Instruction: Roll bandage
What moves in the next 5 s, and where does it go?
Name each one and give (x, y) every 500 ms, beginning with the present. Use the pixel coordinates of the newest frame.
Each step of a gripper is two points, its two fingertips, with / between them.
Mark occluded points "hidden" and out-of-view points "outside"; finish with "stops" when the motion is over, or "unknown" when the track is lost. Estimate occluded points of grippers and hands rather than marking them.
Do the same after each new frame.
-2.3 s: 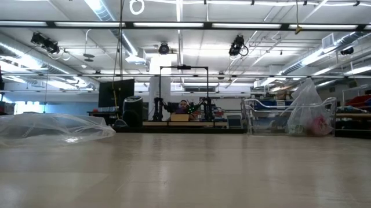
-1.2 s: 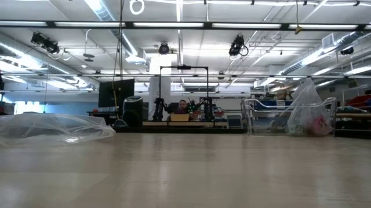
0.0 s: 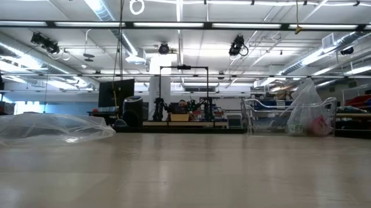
robot's left gripper: outside outside outside (183, 4)/(183, 2) outside outside outside outside outside outside outside

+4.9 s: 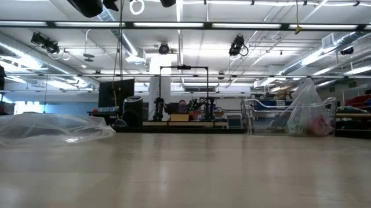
black bandage roll: hidden hidden hidden (208, 12) (182, 59) (160, 119) (163, 122) (167, 123) (170, 127) stops
clear plastic bag: (51, 128) (51, 128) (51, 128) (51, 128) (50, 128) (48, 128) (55, 129) (60, 130) (64, 130) stops
robot's left gripper: outside outside outside outside (154, 46)/(155, 45) (142, 110)/(143, 109) (143, 116)/(148, 107) (151, 111)/(157, 97) (153, 109)/(157, 97) (165, 55)/(165, 43) outside
robot's right gripper: outside outside outside outside outside outside outside outside outside outside (166, 42)/(166, 43)

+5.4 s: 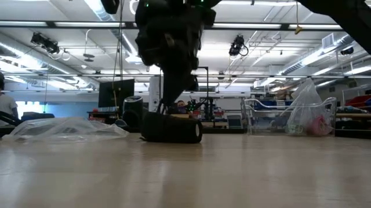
black bandage roll: (171, 128) (171, 129) (170, 129) (170, 129) (160, 128) (151, 129) (150, 130) (148, 129) (146, 127) (143, 125) (141, 124)
robot's left gripper: outside outside outside outside outside outside outside outside outside (114, 24)/(111, 13) (120, 60)/(120, 59)
robot's right gripper: (167, 101)/(167, 102) (171, 99)/(171, 99) (162, 121)/(162, 121) (152, 85)/(152, 85) (161, 116)/(161, 116) (136, 71)/(143, 77) (158, 97)/(168, 105) (172, 116)/(178, 121) (163, 105)/(163, 105) stops

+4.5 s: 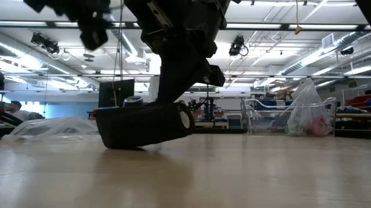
black bandage roll: (143, 125) (141, 124) (138, 123) (137, 124) (142, 126) (147, 129) (150, 131) stops
robot's left gripper: (114, 24)/(111, 13) (120, 60)/(120, 59) (126, 95)/(126, 94) (130, 117)/(129, 117) (128, 120)/(128, 120) (131, 122)/(131, 121) (140, 100)/(139, 96) (134, 95)/(133, 91) (128, 125)/(127, 124) (128, 128)/(128, 127) (128, 123)/(128, 122)
robot's right gripper: (162, 103)/(163, 103) (162, 103)/(162, 103) (156, 100)/(156, 100) (155, 100)/(155, 100) (162, 102)/(162, 102) (178, 115)/(178, 115) (178, 122)/(178, 122) (178, 123)/(178, 123) (174, 122)/(174, 122) (160, 89)/(170, 94) (152, 102)/(154, 103)

